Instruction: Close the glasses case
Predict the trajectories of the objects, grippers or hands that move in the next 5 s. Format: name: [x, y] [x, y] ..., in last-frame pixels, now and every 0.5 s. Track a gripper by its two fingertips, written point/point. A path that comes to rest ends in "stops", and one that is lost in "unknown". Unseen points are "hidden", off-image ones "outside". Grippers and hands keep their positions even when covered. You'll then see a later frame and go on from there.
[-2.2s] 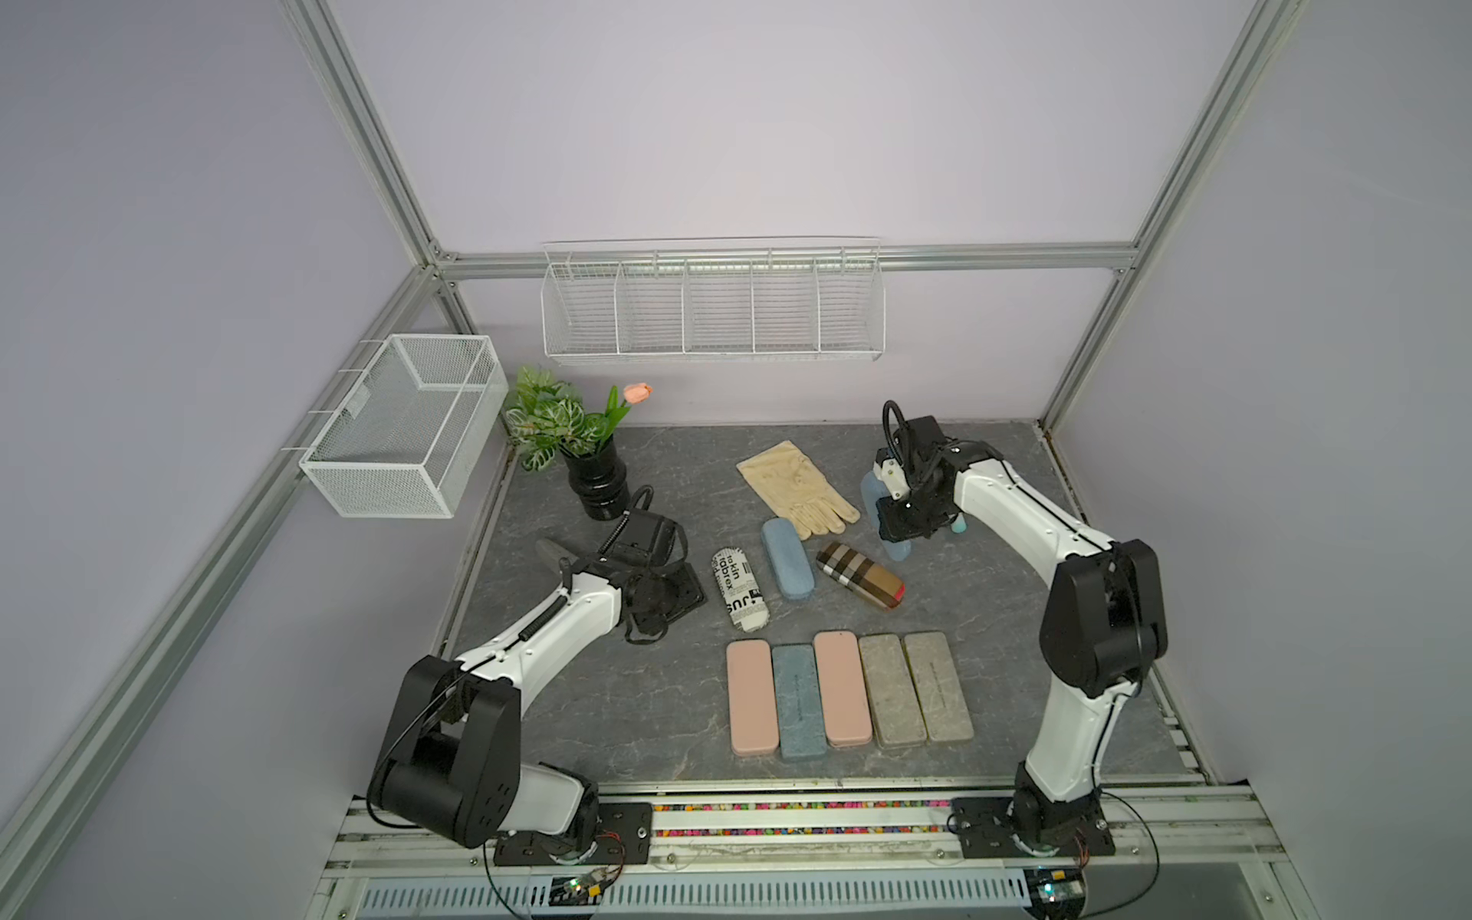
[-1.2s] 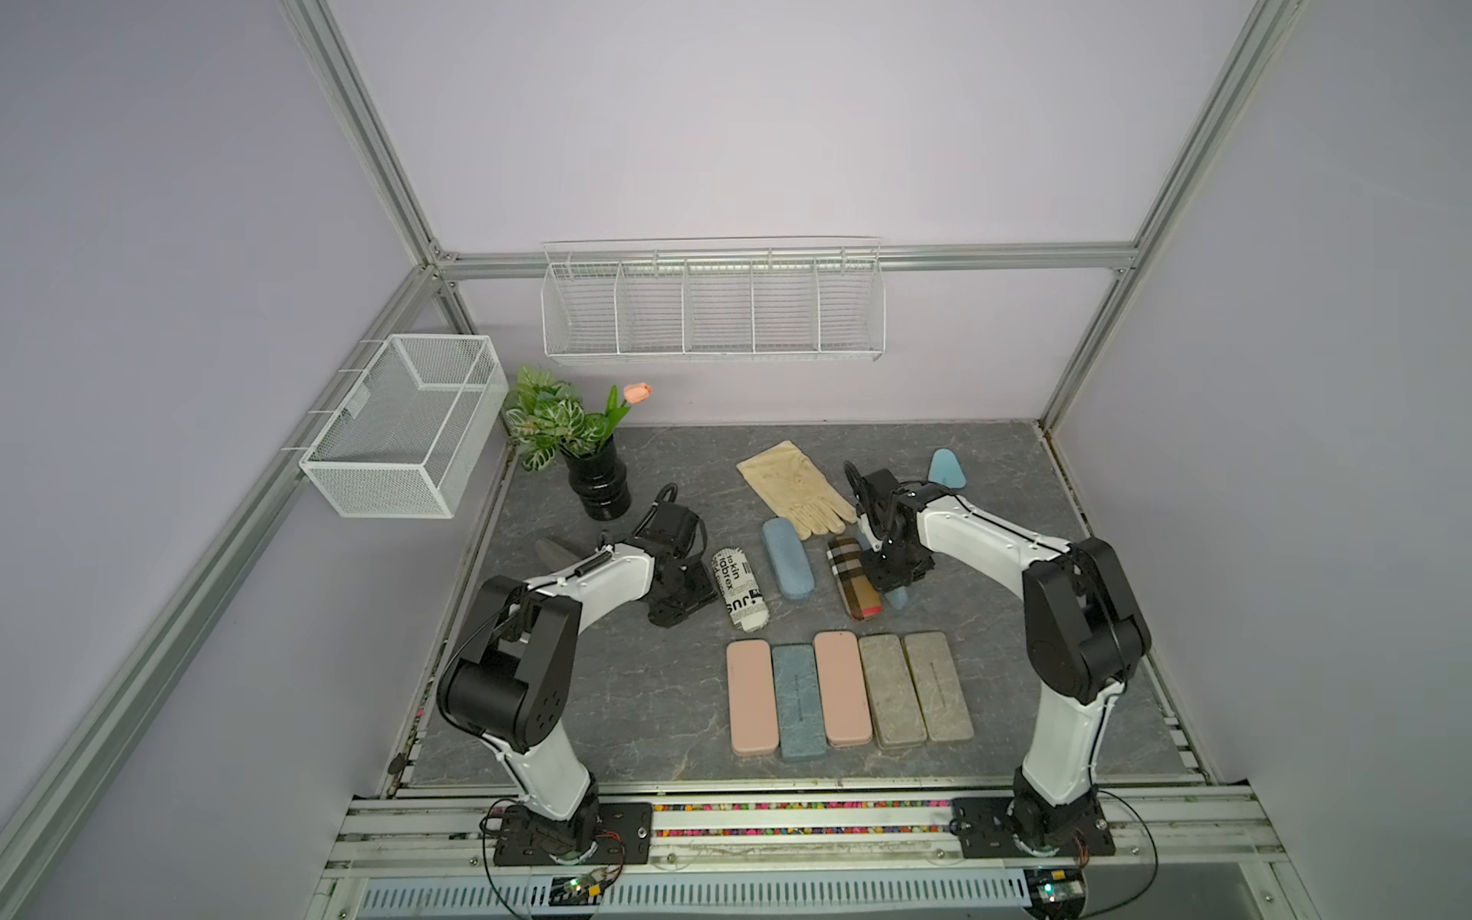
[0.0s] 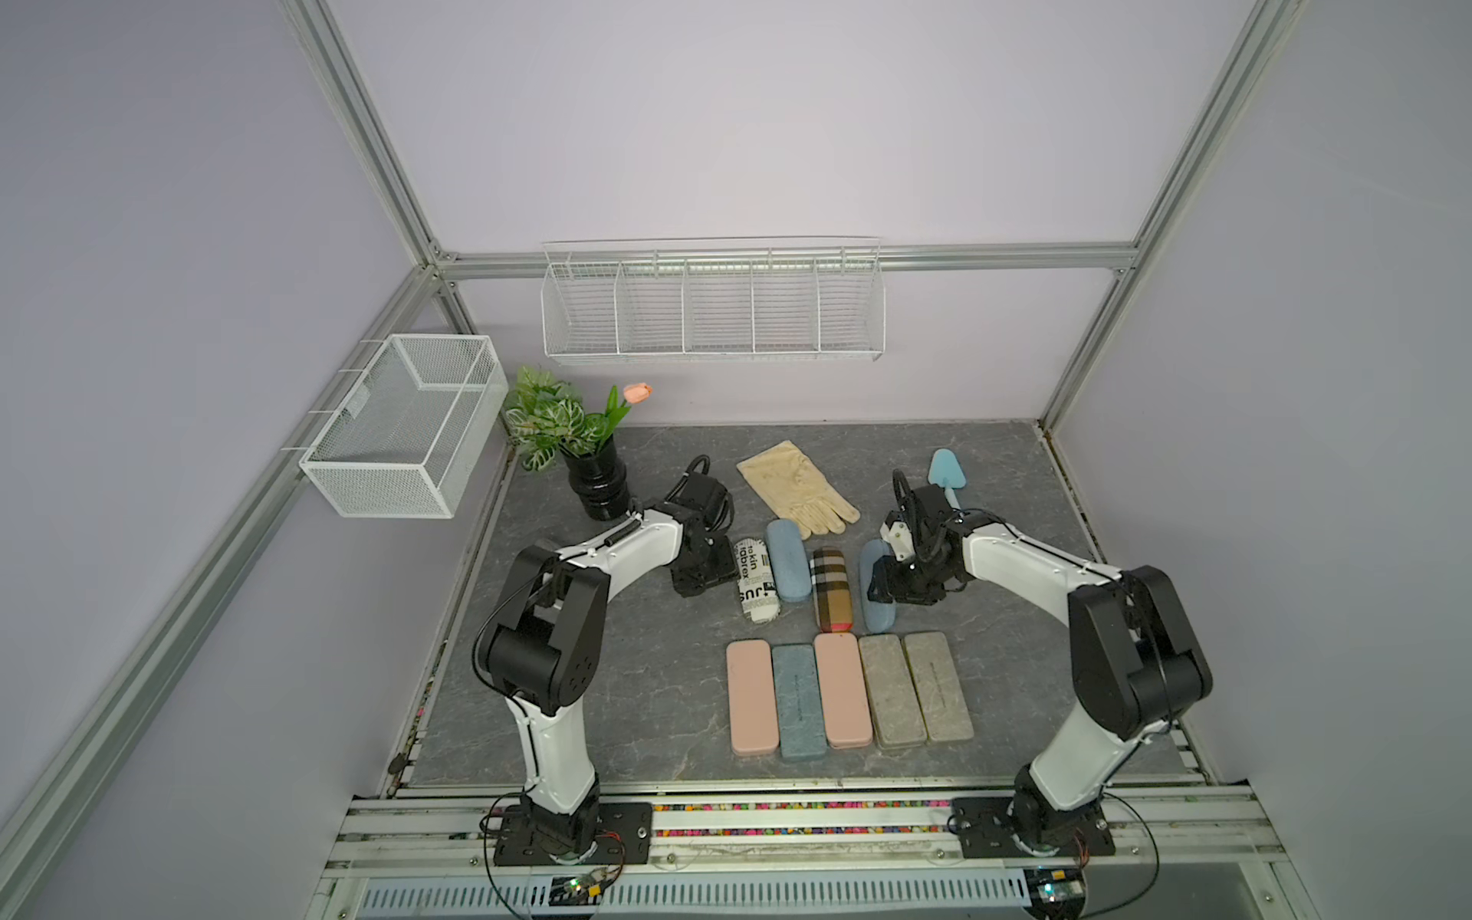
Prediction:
gray fabric glasses case: [573, 566] [573, 566] [573, 566] [573, 566] [573, 566] [592, 565] [663, 562] [715, 569] [724, 584] [721, 592] [716, 595]
robot's left gripper: [707, 588]/[736, 578] [720, 545]/[749, 537] [673, 532]/[722, 519] [558, 571]/[612, 548] [555, 590]/[598, 568] [588, 590]/[606, 580] [681, 577]/[698, 569] [720, 598]/[734, 591] [723, 613]/[739, 606] [714, 623]/[741, 611] [708, 620]/[737, 608]
robot's right gripper: [869, 597]/[893, 598] [880, 596]/[909, 597] [889, 581]/[924, 582] [883, 578]/[918, 577] [883, 582]/[918, 581] [884, 584]/[919, 583] [878, 558]/[914, 559] [864, 546]/[897, 548] [853, 542]/[886, 544] [833, 537]/[858, 536] [804, 524]/[808, 524]

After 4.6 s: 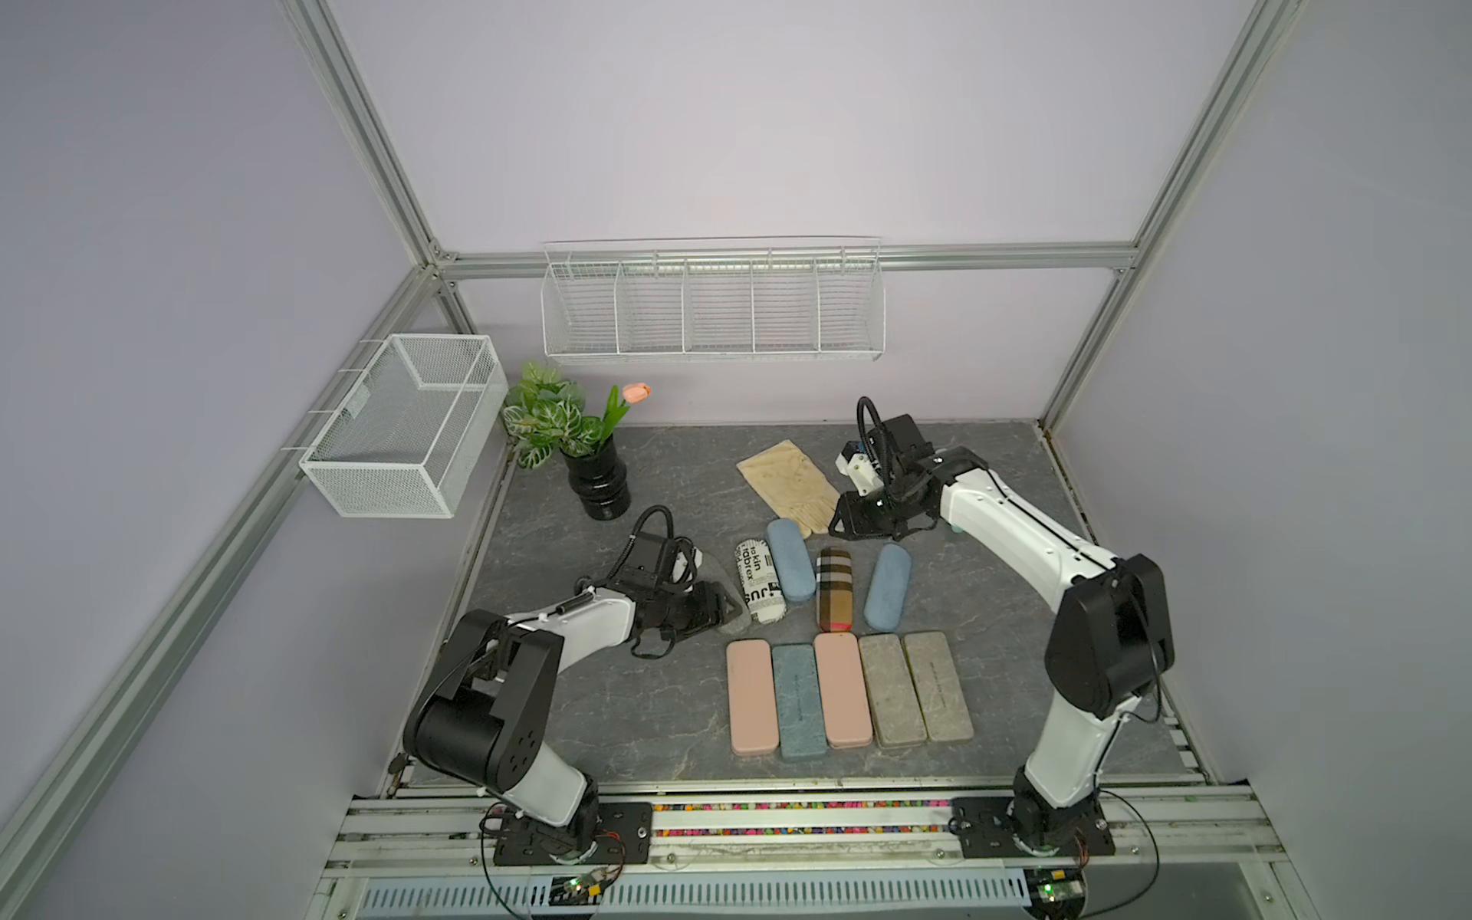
blue glasses case: [789, 559] [789, 559] [789, 559] [791, 561] [795, 590] [796, 596] [796, 596] [797, 596] [805, 594] [817, 592] [819, 591]
robot's left gripper: [712, 623]/[740, 612] [706, 621]/[735, 608] [696, 624]/[727, 609] [678, 632]/[711, 614] [675, 629]/[708, 611] [666, 601]/[675, 596] [666, 623]/[666, 622] [695, 603]/[696, 603] [719, 595]/[719, 595] [725, 594]/[725, 594] [713, 598]/[719, 597]
robot's right gripper: [830, 532]/[845, 531] [795, 523]/[799, 523] [771, 511]/[774, 510] [774, 522]/[777, 521] [790, 547]/[793, 546] [831, 499]/[834, 499] [912, 576]/[916, 576] [926, 595]/[931, 595] [915, 609]/[919, 609] [910, 598]/[913, 598] [946, 573]/[952, 573]

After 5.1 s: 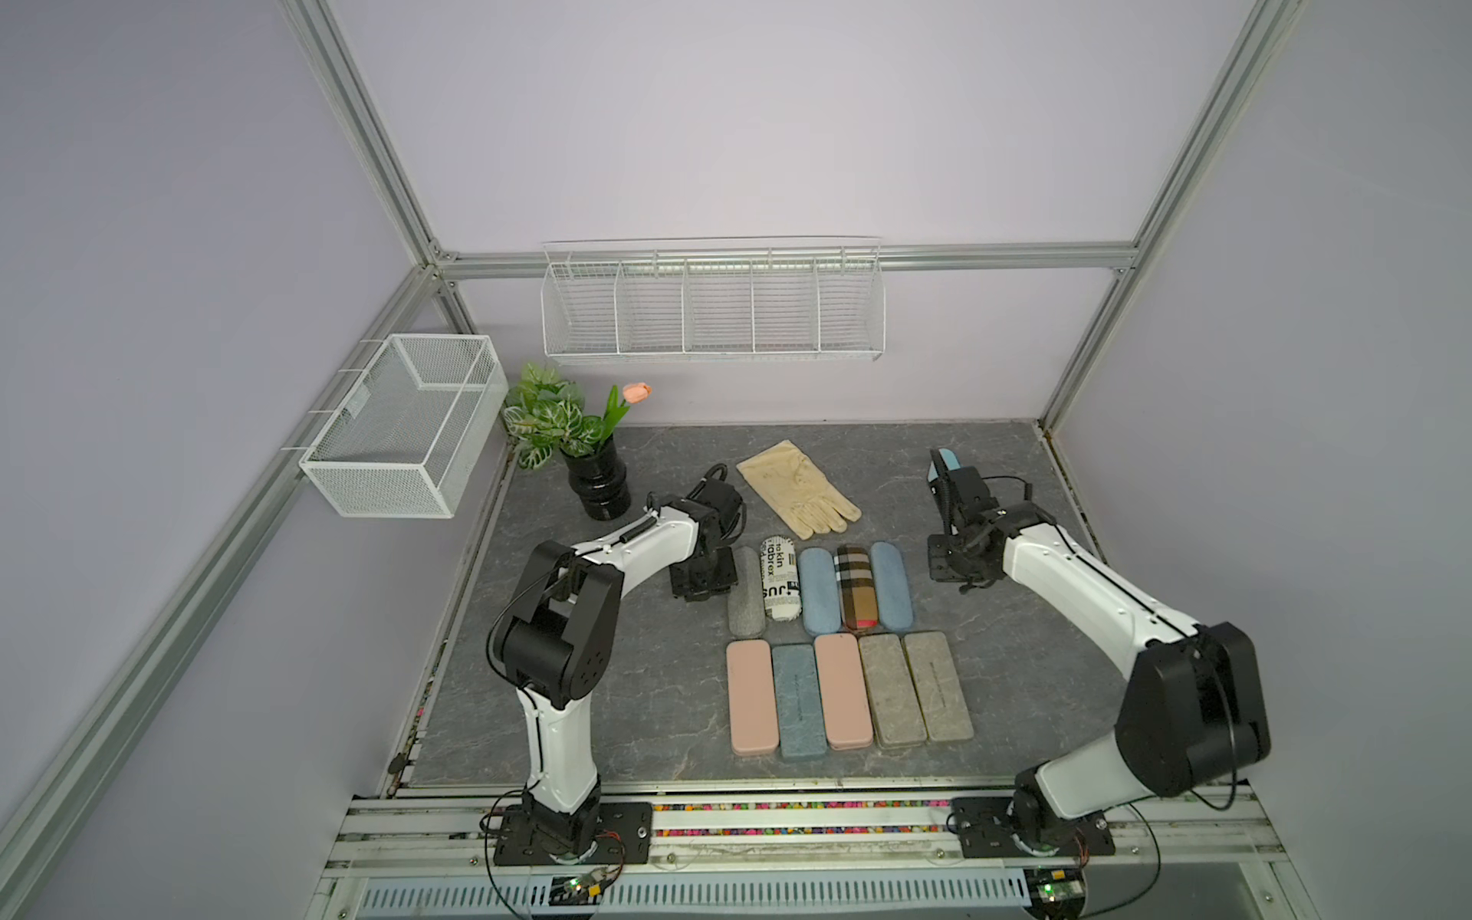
robot's left gripper: [704, 597]/[720, 593] [644, 559]/[703, 545] [605, 570]/[667, 552] [602, 644]/[660, 619] [555, 636]/[614, 607] [522, 611]/[586, 582] [528, 589]/[587, 567] [553, 562]/[611, 548] stops
robot's right gripper: [951, 566]/[960, 566] [960, 565]/[1018, 571] [977, 577]/[1038, 586] [979, 626]/[1037, 643] [983, 624]/[1039, 641] [971, 603]/[1028, 613] [974, 591]/[1031, 597] [975, 578]/[1032, 582] [961, 558]/[1013, 559] [967, 540]/[1017, 543] [965, 543]/[1015, 545]

